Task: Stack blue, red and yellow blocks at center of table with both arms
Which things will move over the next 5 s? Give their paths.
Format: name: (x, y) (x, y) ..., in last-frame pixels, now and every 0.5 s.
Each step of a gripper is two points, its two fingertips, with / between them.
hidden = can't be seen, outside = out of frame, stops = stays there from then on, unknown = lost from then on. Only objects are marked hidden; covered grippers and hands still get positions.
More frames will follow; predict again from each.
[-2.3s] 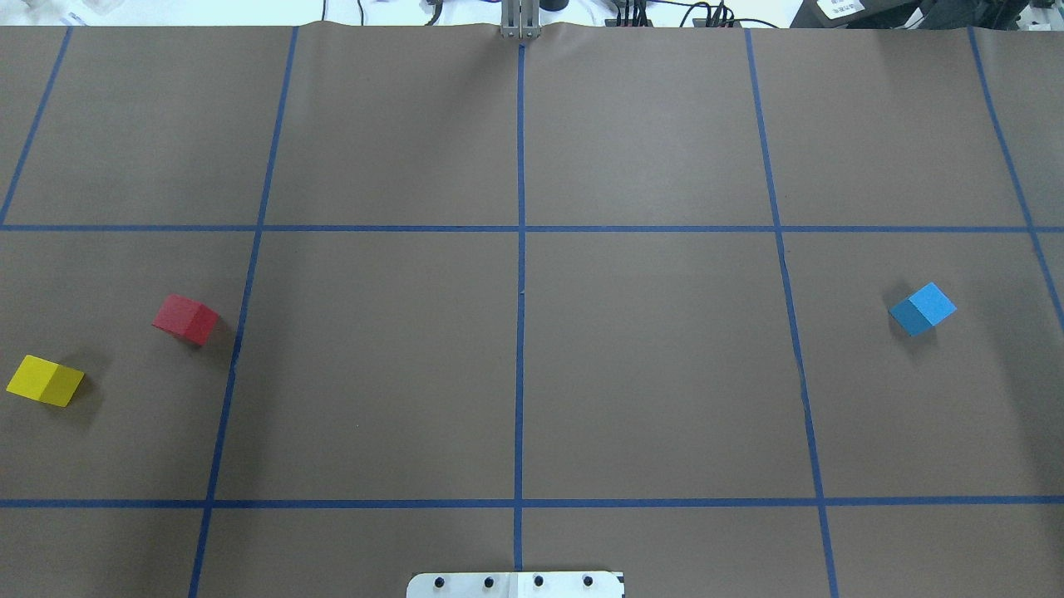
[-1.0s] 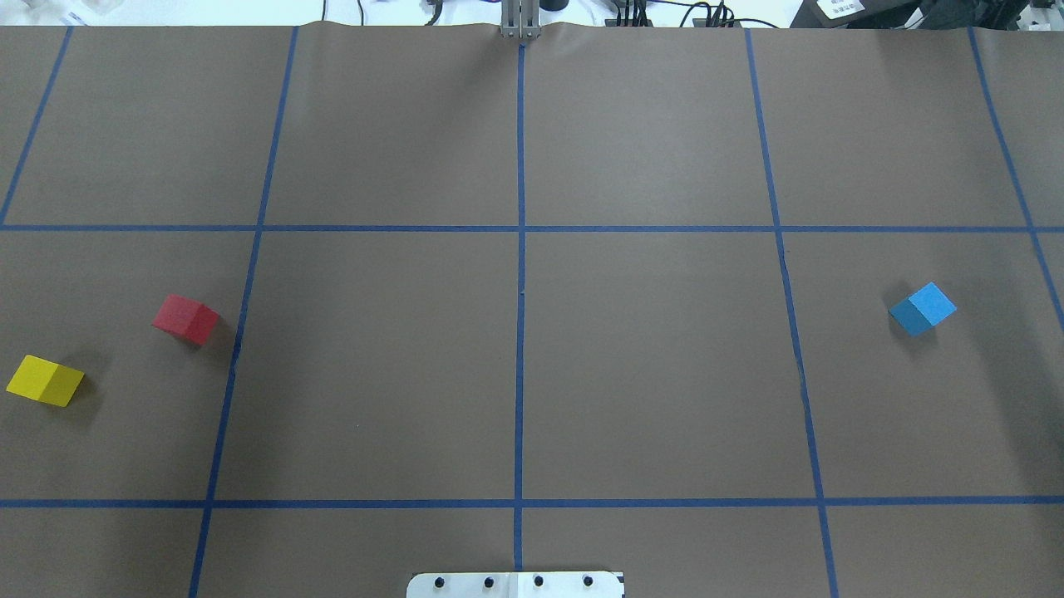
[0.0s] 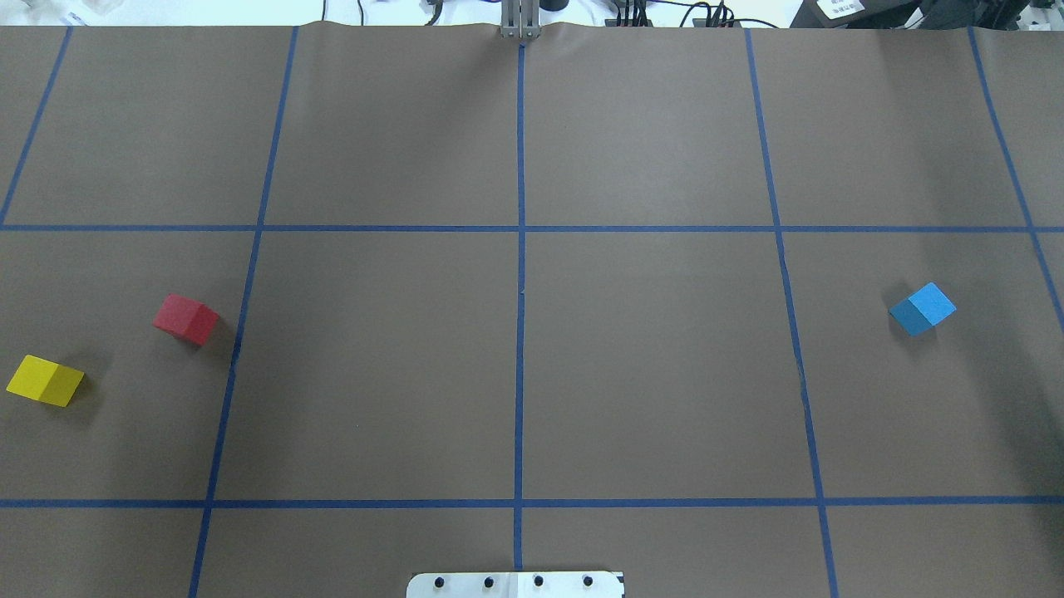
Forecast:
blue block: (923, 309) (923, 309) (923, 309) (920, 309) (894, 290) (866, 270) (788, 247) (662, 249) (548, 255) (528, 287) (517, 306)
robot's right gripper: outside (1006, 306)/(1053, 281) (932, 316)/(978, 291) (902, 316)/(946, 290) (900, 320)/(934, 300) (869, 292)/(893, 277) (780, 234)/(807, 223) (638, 222)/(672, 220) (526, 251)/(560, 254) (501, 297)/(534, 298) (489, 282)/(543, 283)

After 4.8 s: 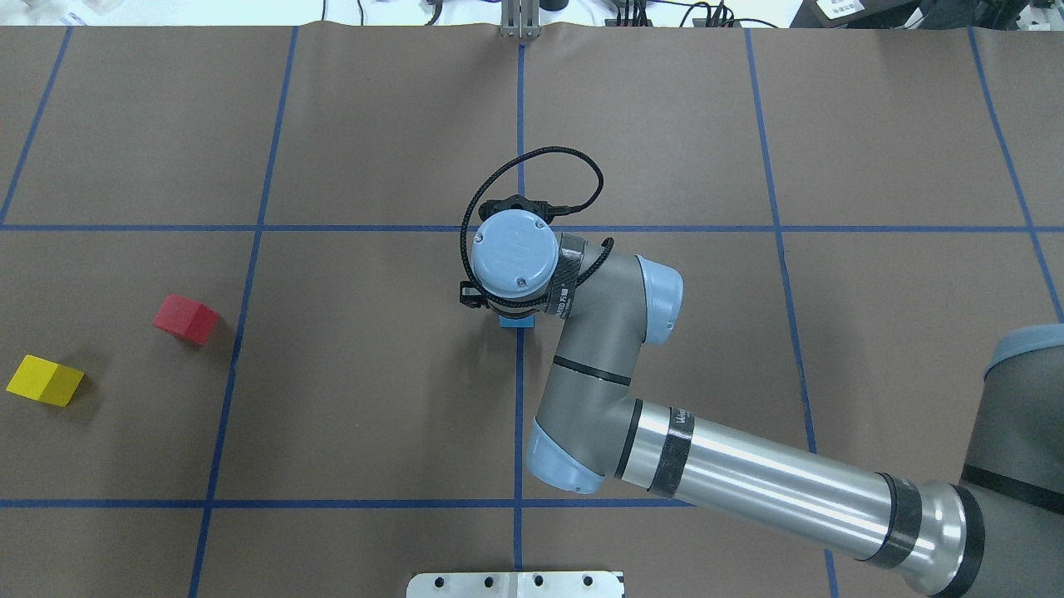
red block: (186, 319) (186, 319) (186, 319) (186, 319) (186, 319) (186, 319) (186, 319) (195, 321) (236, 304) (371, 250) (472, 262)
robot's left gripper: outside outside outside outside/(53, 223) (141, 279)/(203, 287) (158, 296)/(217, 308) (170, 301)/(227, 312) (189, 309)/(223, 316) (237, 280)/(274, 286) (358, 236)/(398, 234) (456, 251)/(495, 246)
robot's right gripper: (497, 299)/(535, 300) (508, 230)/(570, 231) (630, 128)/(695, 122) (833, 114)/(892, 94) (1015, 151)/outside outside outside outside outside outside outside

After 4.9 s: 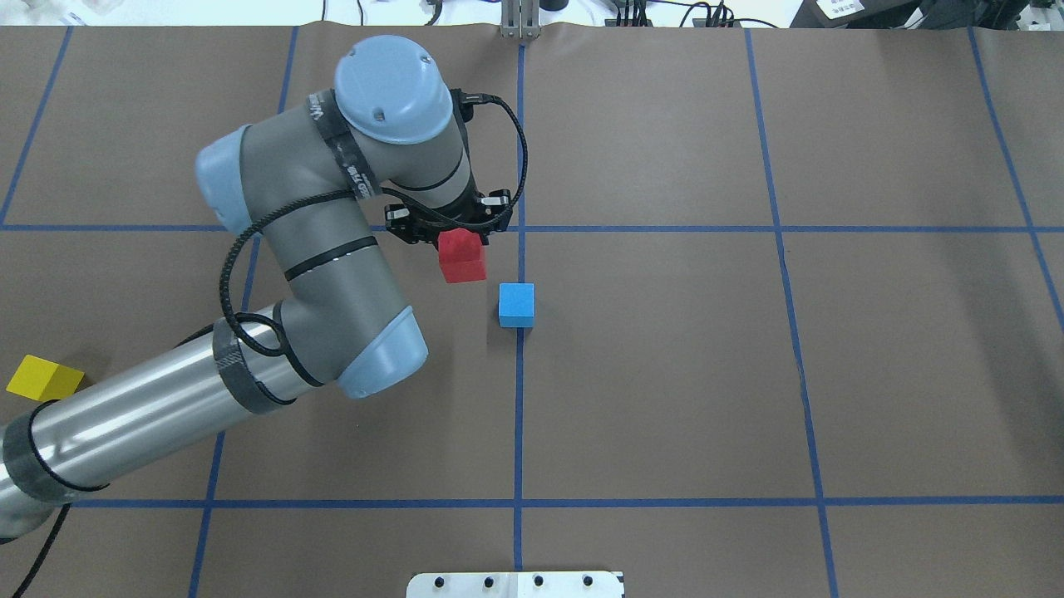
red block: (462, 256) (510, 285) stops
robot's left gripper: (445, 245)/(484, 240) (502, 277)/(540, 273) (504, 280)/(541, 277) (501, 280)/(538, 277) (501, 280)/(538, 277) (502, 279)/(539, 276) (497, 280)/(533, 277) (498, 279)/(535, 277) (498, 280)/(535, 277) (491, 278)/(549, 275) (476, 275)/(543, 274)

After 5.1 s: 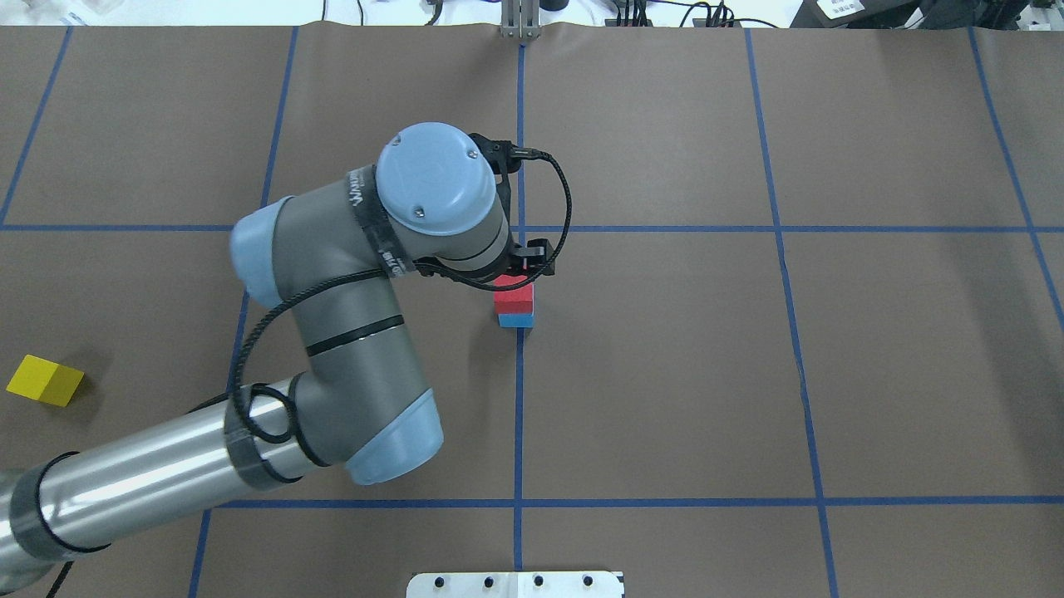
yellow block: (45, 380) hidden (45, 380) (45, 380) (45, 380) (45, 380) (49, 381) (55, 382) (90, 368) (197, 319) (339, 268)
robot's left gripper: (461, 274)/(530, 275) (281, 263)/(353, 279) (74, 274)/(140, 304) outside/(40, 353) outside/(46, 357) (1, 356)/(57, 367) (23, 374)/(78, 390) (37, 383)/(82, 399) (70, 379)/(100, 390) (179, 312)/(212, 321) (327, 273)/(365, 276)

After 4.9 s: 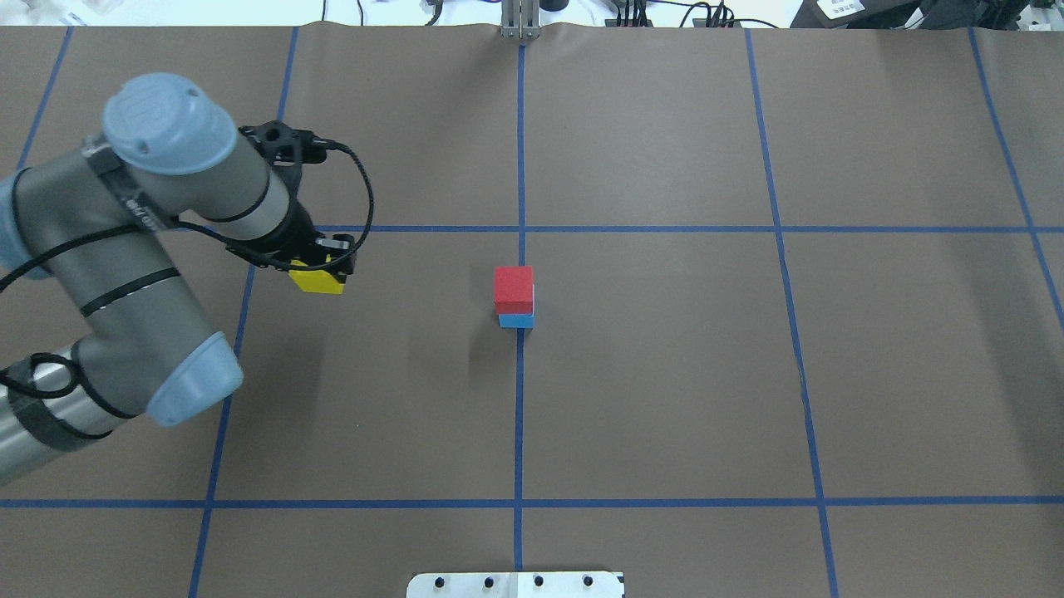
yellow block: (317, 271) (454, 257) (509, 276) stops
robot's left gripper: (305, 275)/(342, 278) (444, 258)/(483, 256) (492, 282)/(532, 279) (500, 293)/(540, 290) (497, 293)/(536, 290) (494, 288)/(534, 285) (492, 286)/(538, 283) (479, 266)/(549, 263) (363, 246)/(440, 252) (124, 212)/(202, 235) outside

